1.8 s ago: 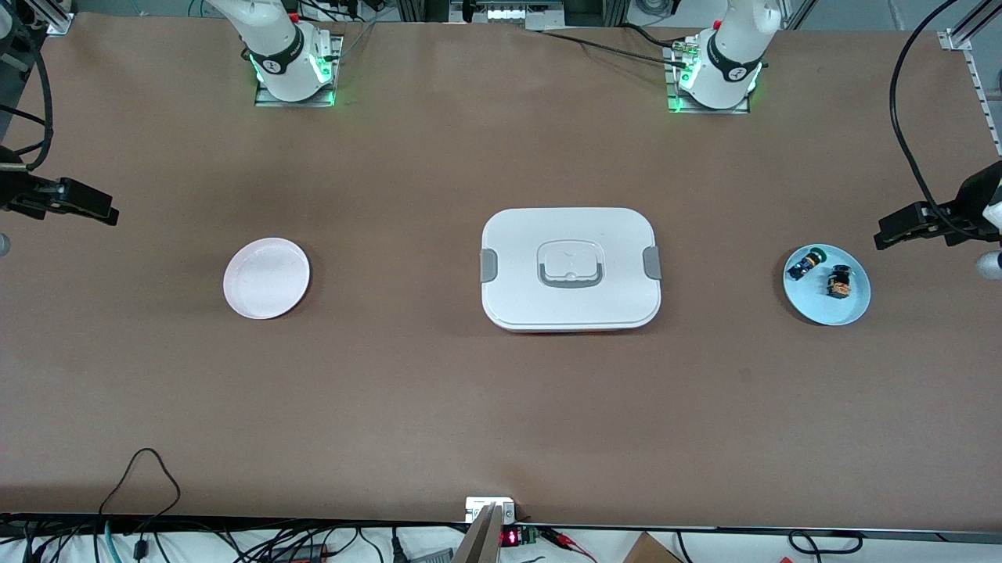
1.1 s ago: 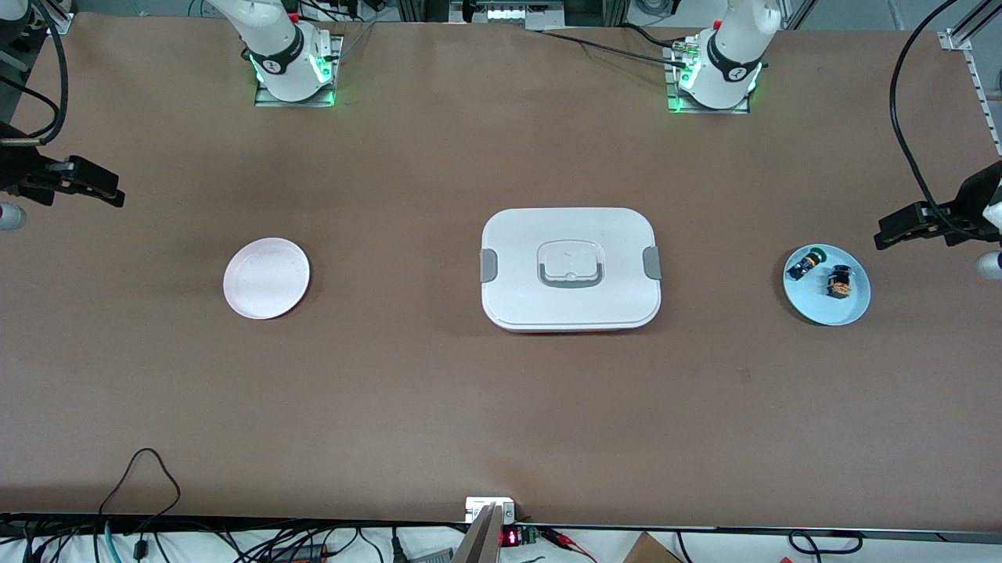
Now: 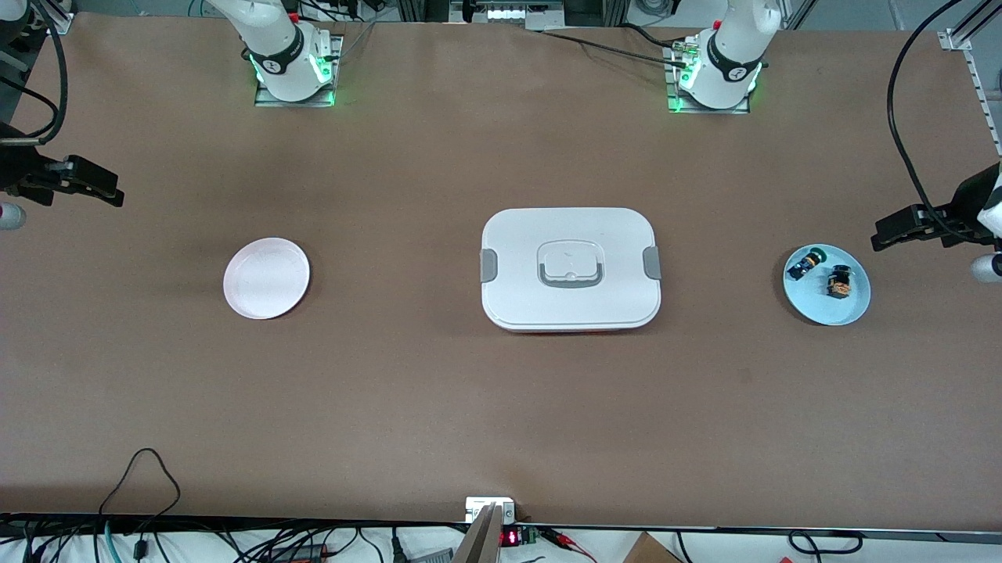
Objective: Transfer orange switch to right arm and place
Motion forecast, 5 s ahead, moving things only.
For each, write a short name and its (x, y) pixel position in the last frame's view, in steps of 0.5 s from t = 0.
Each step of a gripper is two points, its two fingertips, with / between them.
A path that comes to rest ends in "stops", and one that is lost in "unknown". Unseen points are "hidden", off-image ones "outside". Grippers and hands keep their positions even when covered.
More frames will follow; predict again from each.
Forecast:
robot's left gripper: (875, 244)/(939, 242) (871, 248)/(935, 246) (862, 268)/(921, 289) (848, 274)/(888, 308) (849, 279)/(874, 320) (851, 287)/(859, 329) (861, 281)/(854, 321) (848, 272)/(840, 310) (848, 270)/(841, 308) (851, 271)/(846, 309) (848, 260)/(849, 300)
robot's right gripper: (51, 197)/(116, 199) (51, 198)/(116, 199) (52, 199)/(117, 200) (54, 199)/(119, 200) (58, 201)/(123, 202) (66, 203)/(129, 204) (71, 208)/(134, 209) (72, 209)/(135, 210) (75, 210)/(137, 210) stops

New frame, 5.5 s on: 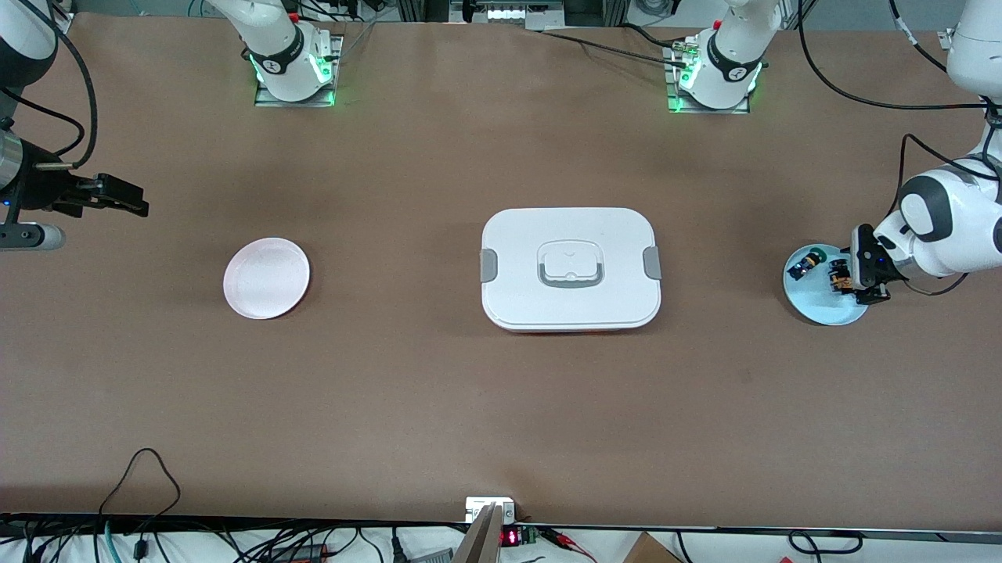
orange and black switch: (841, 275) (840, 275) (839, 274) (839, 271) (839, 267) (815, 261) (720, 243) (611, 215) (502, 199) (444, 200) (411, 199)
robot's left gripper: (844, 254)/(846, 292) (841, 254)/(846, 292) (838, 253)/(844, 291) (840, 257)/(844, 287) (843, 254)/(848, 284) (821, 244)/(825, 275) (717, 223)/(711, 259) (604, 185)/(591, 228) (498, 174)/(489, 222) (437, 175)/(434, 223) (398, 167)/(397, 216)
robot's right gripper: (80, 209)/(142, 209) (81, 209)/(142, 209) (81, 209)/(142, 209) (88, 209)/(148, 209) (89, 211)/(150, 210) (91, 211)/(151, 210) (145, 212)/(195, 207) (218, 207)/(253, 200) (284, 201)/(299, 193) (319, 197)/(320, 191) (343, 197)/(331, 197)

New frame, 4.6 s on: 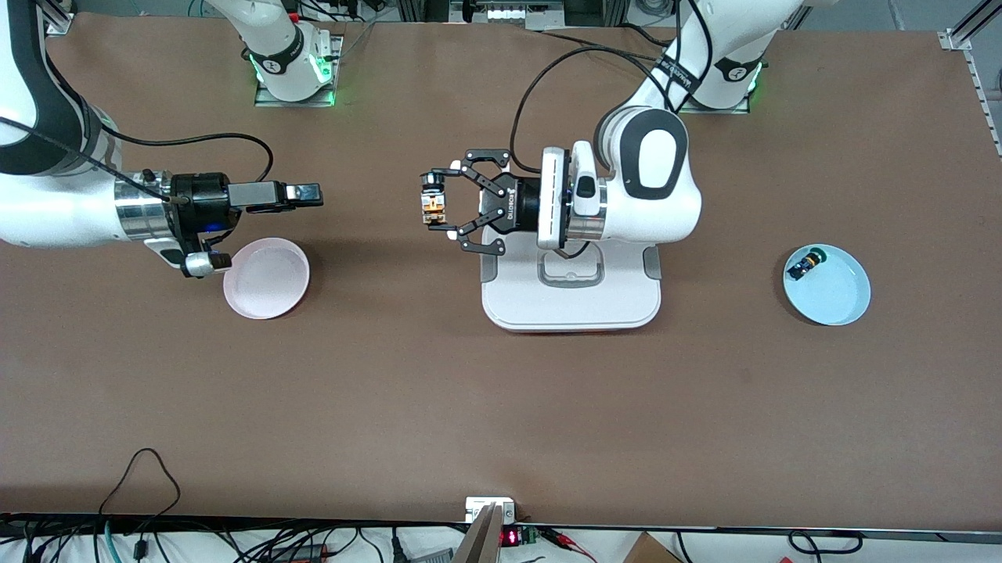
orange and black switch: (434, 200) (406, 198) (383, 198) (383, 200) (382, 203) (383, 206) stops
robot's left gripper: (431, 175)/(429, 224) (394, 166)/(393, 215) (377, 172)/(378, 221) (376, 177)/(378, 225) (377, 178)/(378, 227) (379, 184)/(381, 232) stops
robot's right gripper: (322, 197)/(321, 191) (347, 196)/(335, 196) (377, 188)/(368, 189) (388, 191)/(379, 195) (388, 197)/(376, 202) (389, 198)/(377, 204) (392, 200)/(381, 206) (399, 208)/(389, 213) stops

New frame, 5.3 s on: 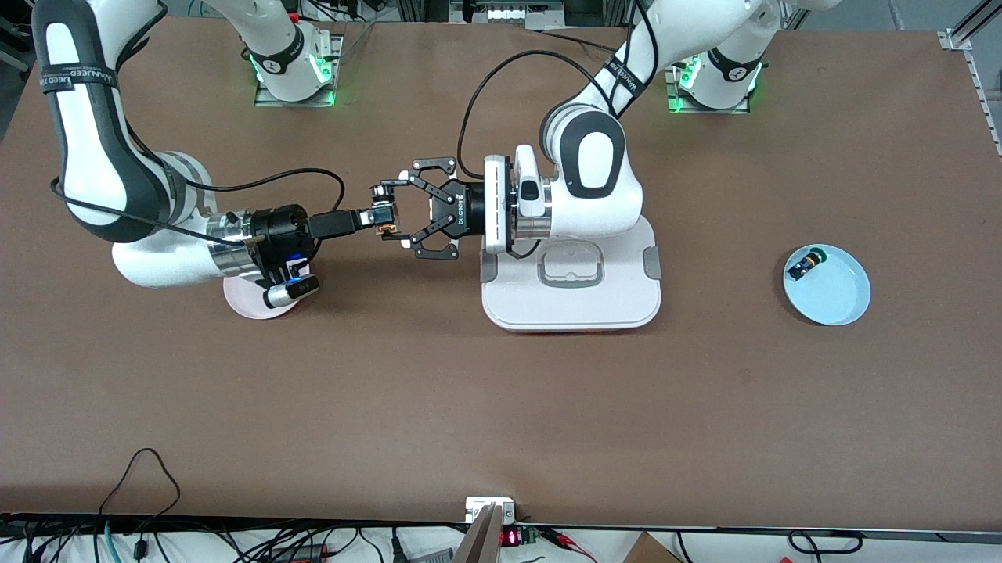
orange and black switch: (385, 211) (382, 211) (365, 213) (347, 215) (330, 217) (317, 213) (295, 209) (265, 218) (234, 231) (234, 252) (238, 273)
robot's left gripper: (380, 187)/(382, 235) (399, 194)/(403, 257) (494, 238)/(502, 301) (616, 267)/(626, 325) (676, 268)/(685, 319) (753, 271)/(764, 317) (828, 297)/(849, 340) (894, 314)/(924, 362) (938, 309)/(983, 362) (946, 261)/outside (912, 210)/(987, 238)
robot's right gripper: (398, 211)/(394, 212) (397, 213)/(392, 214) (390, 215)/(385, 215) (371, 218)/(367, 219) (340, 220)/(339, 220) (324, 215)/(327, 212) (298, 212)/(304, 204) (266, 219)/(274, 207) (232, 240)/(241, 225) (224, 269)/(232, 252) (236, 287)/(242, 269)

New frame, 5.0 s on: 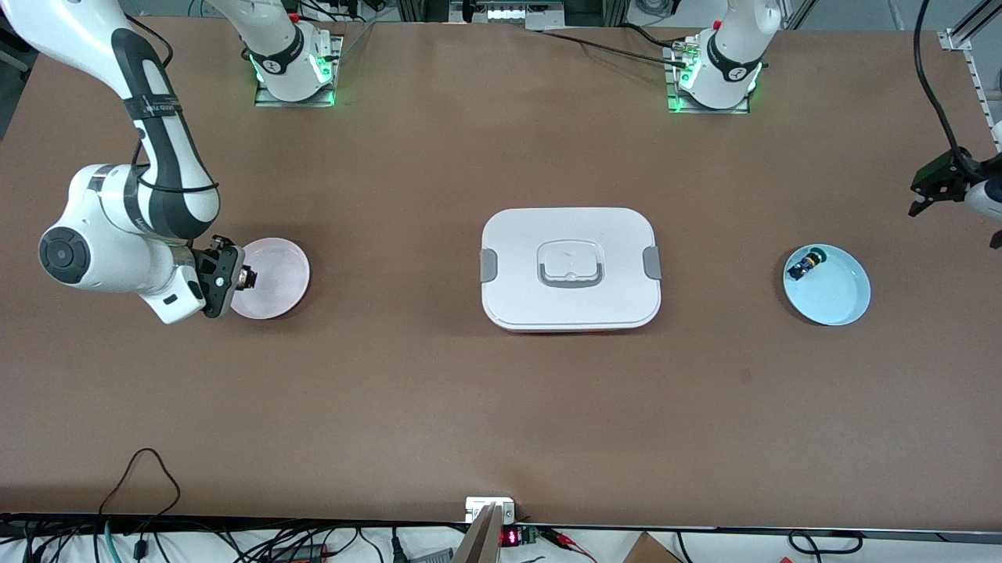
orange and black switch: (238, 272) (246, 282) (254, 284) (260, 282) (265, 278) stops
robot's left gripper: (913, 212)/(988, 241) (874, 192)/(942, 196) (828, 219)/(885, 215) (829, 219)/(886, 214) (829, 219)/(884, 213) (830, 219)/(885, 213) (864, 221)/(923, 213) (852, 223)/(911, 216) stops
robot's right gripper: (236, 286)/(241, 268) (240, 291)/(245, 273) (249, 294)/(252, 276) (255, 292)/(258, 275) (261, 287)/(264, 270) (264, 285)/(267, 268) (257, 294)/(265, 259) (238, 293)/(256, 254) (215, 262)/(252, 237) (201, 246)/(247, 239) (159, 229)/(213, 224)

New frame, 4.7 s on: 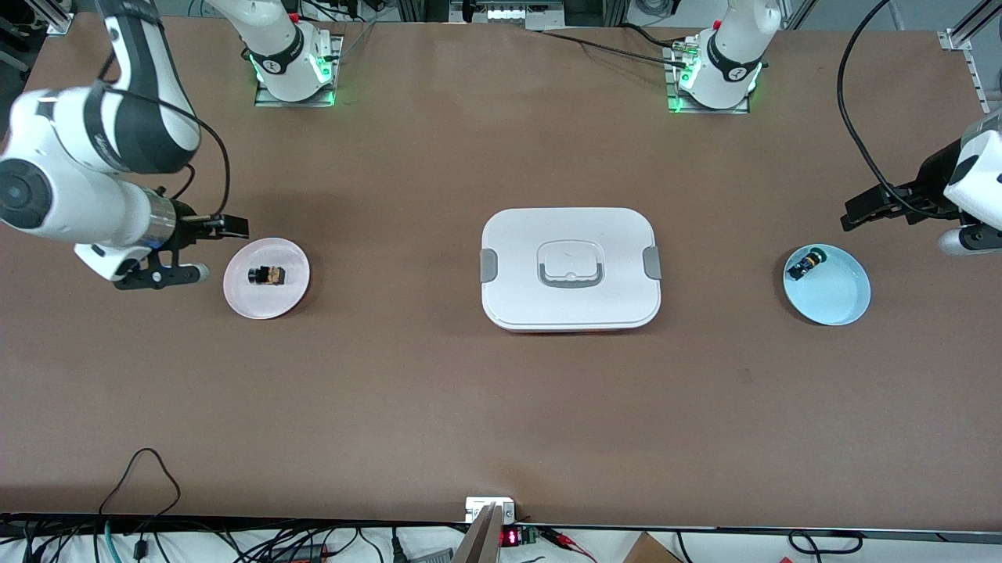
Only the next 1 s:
robot's right gripper: (191, 236)/(240, 232) (115, 230)/(173, 228) (80, 212)/(142, 214)

